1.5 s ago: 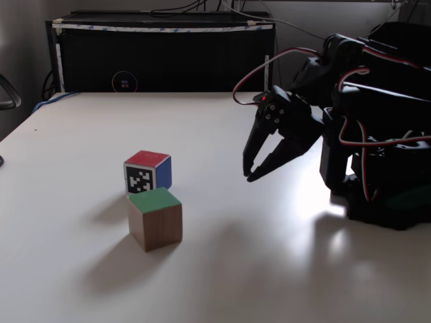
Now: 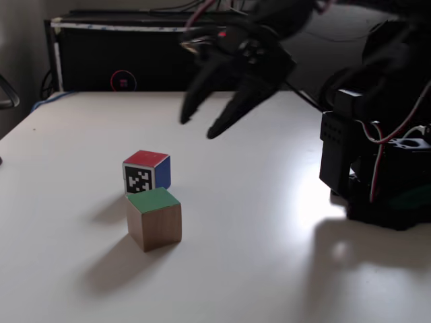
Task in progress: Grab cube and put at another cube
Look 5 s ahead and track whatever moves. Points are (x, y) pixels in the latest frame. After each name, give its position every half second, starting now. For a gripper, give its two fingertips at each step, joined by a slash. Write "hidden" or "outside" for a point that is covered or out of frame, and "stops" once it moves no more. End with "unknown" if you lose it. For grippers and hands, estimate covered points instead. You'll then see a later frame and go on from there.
wooden cube with green top: (155, 219) (155, 219) (155, 219) (155, 218) (155, 217) (155, 204) (155, 145) (158, 113) (158, 115) (153, 128) (147, 138)
gripper: (206, 140)/(184, 128) (186, 157)/(143, 151) (174, 189)/(124, 195) (180, 213)/(131, 225) (176, 219)/(134, 231) (171, 219)/(137, 227) (164, 147)/(127, 138) (177, 120)/(144, 111) (174, 127)/(143, 121) (167, 137)/(136, 132) (163, 149)/(132, 144)

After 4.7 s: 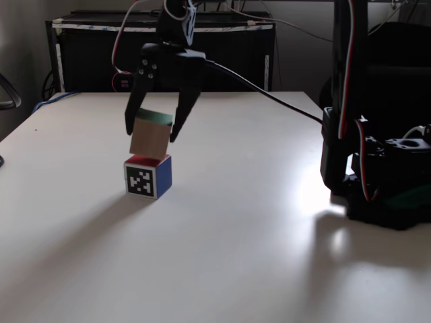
wooden cube with green top: (151, 134) (145, 141) (142, 140) (148, 140) (153, 140) stops
gripper: (167, 143)/(135, 138) (160, 149)/(129, 144) (160, 149)/(128, 145) (165, 148)/(134, 144) (172, 150)/(141, 148) (176, 156)/(138, 155) (170, 144)/(124, 143) (179, 112)/(129, 105) (224, 77)/(189, 47) (233, 123)/(228, 117) (238, 180)/(238, 180)

